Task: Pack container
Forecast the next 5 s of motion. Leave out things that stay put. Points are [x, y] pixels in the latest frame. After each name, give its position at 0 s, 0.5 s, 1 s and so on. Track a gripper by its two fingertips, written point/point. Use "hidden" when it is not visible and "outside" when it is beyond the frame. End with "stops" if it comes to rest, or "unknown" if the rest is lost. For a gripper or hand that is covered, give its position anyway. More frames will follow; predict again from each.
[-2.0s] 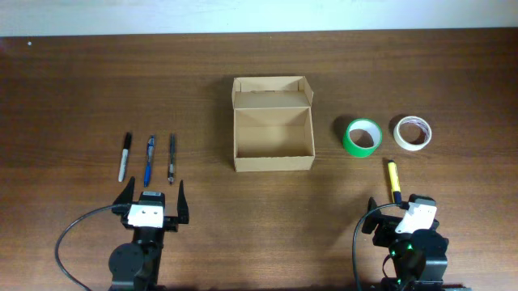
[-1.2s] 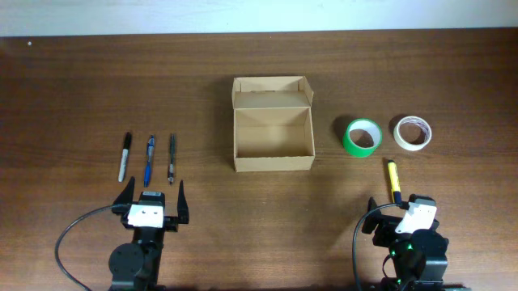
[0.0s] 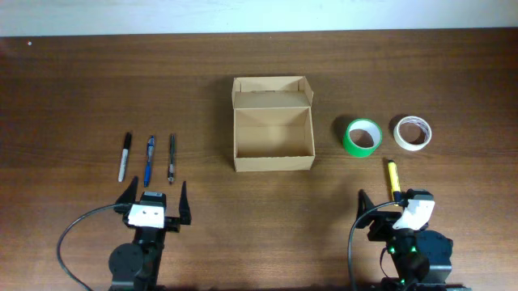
green tape roll: [362, 138] [362, 138] [362, 138] [362, 138] [362, 138] [349, 123] [316, 85] [257, 117] [258, 136] stops
robot's left gripper: [137, 178]/[182, 182] [118, 185]/[166, 184] [104, 128]/[151, 128] [125, 141]/[165, 140] stops
robot's right gripper: [365, 193]/[403, 196] [366, 173]/[407, 170] [379, 92]/[425, 92] [370, 112]/[397, 119] [366, 137]/[387, 142] [375, 153]/[376, 154] [330, 85]/[330, 85] [271, 109]/[271, 109] [271, 127]/[271, 127] [273, 132]/[275, 129] [381, 43]/[416, 37]

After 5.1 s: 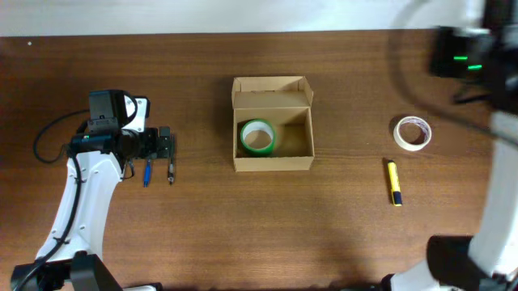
white tape roll: [412, 133] [412, 133] [412, 133] [413, 135] [412, 136] [375, 111] [268, 101] [257, 128] [255, 134] stops
robot's right gripper: [440, 49]/[477, 53] [453, 120]/[472, 134] [426, 132]/[442, 145] [420, 143]/[433, 154] [424, 155]/[424, 155] [396, 95]/[396, 96] [275, 86]/[275, 85] [267, 121]/[267, 120] [265, 132]/[272, 124] [343, 54]/[366, 43] [393, 148]/[422, 146]

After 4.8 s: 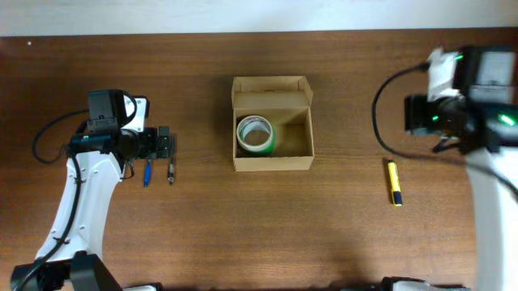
yellow highlighter: [394, 183] [394, 183] [394, 183] [394, 183] [394, 183] [392, 166] [321, 80] [279, 125] [272, 138] hidden hidden
robot's right gripper: [406, 113]/[438, 110] [384, 159]/[412, 156] [382, 171]/[407, 170] [386, 178]/[406, 178] [392, 185]/[398, 185] [389, 165]/[391, 165] [319, 84]/[320, 83] [272, 126]/[272, 126] [268, 135]/[267, 134] [278, 155]/[277, 151] [275, 151]/[276, 137]

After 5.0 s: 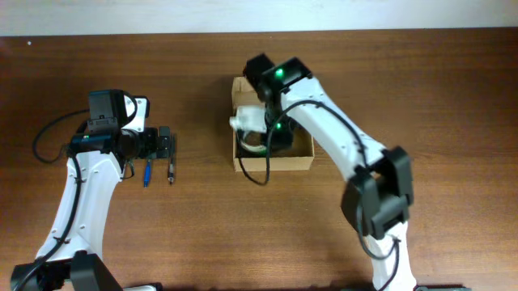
white marker with black cap: [125, 157] [125, 157] [125, 157] [125, 157] [125, 157] [125, 157] [124, 144] [139, 98] [222, 127] [273, 151] hidden
robot's left gripper: [127, 143]/[166, 142] [129, 135]/[168, 134] [135, 162]/[174, 159] [72, 137]/[122, 133] [90, 148]/[123, 146] [115, 165]/[140, 165] [129, 163]/[129, 163] [143, 67]/[144, 67] [265, 106]/[266, 106] [271, 152]/[271, 152] [259, 149]/[261, 158]
robot's right gripper: [275, 151]/[276, 137] [374, 51]/[411, 36] [456, 92]/[501, 108] [441, 106]/[482, 122] stops

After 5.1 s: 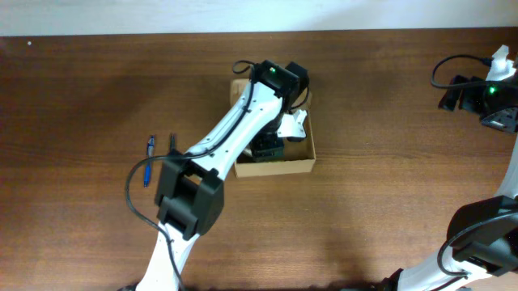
blue pen: [149, 161] hidden [149, 161] [149, 161] [149, 161] [149, 161] [163, 129] [188, 75] [259, 114] [279, 146] hidden
robot's left gripper: [255, 138]/[262, 162] [183, 73]/[213, 100] [119, 162]/[149, 158] [134, 161]/[160, 160] [137, 160]/[160, 160] [144, 164]/[157, 163] [149, 167]/[150, 167] [169, 67]/[169, 68] [275, 118]/[275, 118] [278, 153]/[278, 154] [278, 157]/[280, 165]

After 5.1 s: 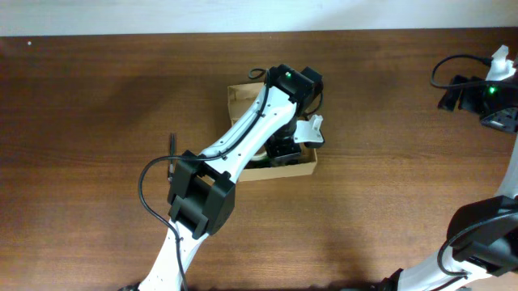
dark grey pen: [172, 158] hidden [172, 158] [172, 158] [172, 144] [172, 130] [195, 132] [235, 144] [275, 157] [282, 164] [281, 166]
robot's left gripper: [276, 155]/[280, 167] [242, 113]/[254, 129] [143, 134]/[165, 135] [156, 162]/[176, 162] [170, 159]/[183, 160] [176, 159]/[176, 159] [222, 96]/[223, 96] [293, 143]/[293, 143] [284, 160]/[284, 160] [284, 164]/[285, 165] [275, 156]/[279, 170]

